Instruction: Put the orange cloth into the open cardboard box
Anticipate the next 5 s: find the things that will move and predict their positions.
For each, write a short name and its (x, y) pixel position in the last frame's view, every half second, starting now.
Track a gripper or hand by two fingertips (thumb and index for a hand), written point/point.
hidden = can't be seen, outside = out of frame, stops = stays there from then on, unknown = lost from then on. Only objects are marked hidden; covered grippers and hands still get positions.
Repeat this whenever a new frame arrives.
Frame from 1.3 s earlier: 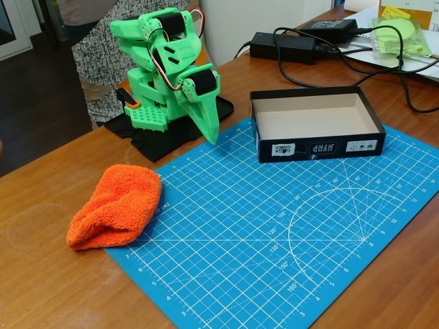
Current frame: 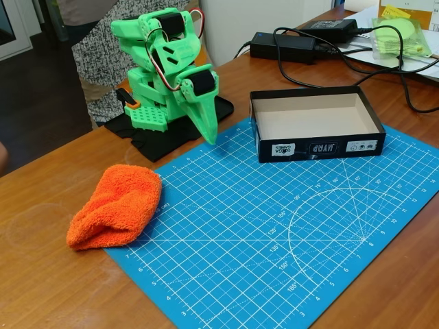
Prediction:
orange cloth: (116, 208) (116, 208) (116, 208) (116, 208) (116, 208) (123, 207) (129, 204) (127, 186) (171, 142) (288, 100) (307, 100)
gripper: (214, 143)/(214, 143) (189, 79)/(193, 71) (141, 79)/(151, 74) (78, 133)/(91, 143) (96, 166)/(119, 172) (98, 201)/(121, 208) (124, 211)/(145, 215) (127, 185)/(128, 185) (184, 135)/(184, 135) (298, 87)/(299, 87) (308, 95)/(309, 95)

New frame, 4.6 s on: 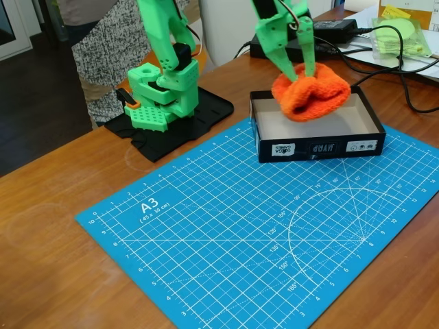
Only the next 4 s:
orange cloth: (311, 92) (306, 102) (309, 116) (312, 118) (315, 117) stops
human hand: outside outside (43, 241)/(21, 236) (52, 222)/(28, 221) outside outside outside outside outside
gripper: (304, 89)/(305, 88) (307, 97)/(308, 97) (311, 110)/(312, 110) (314, 123)/(315, 121) (327, 93)/(331, 89) (306, 79)/(314, 75) (219, 2)/(219, 2) (224, 131)/(224, 131) (222, 139)/(222, 139)

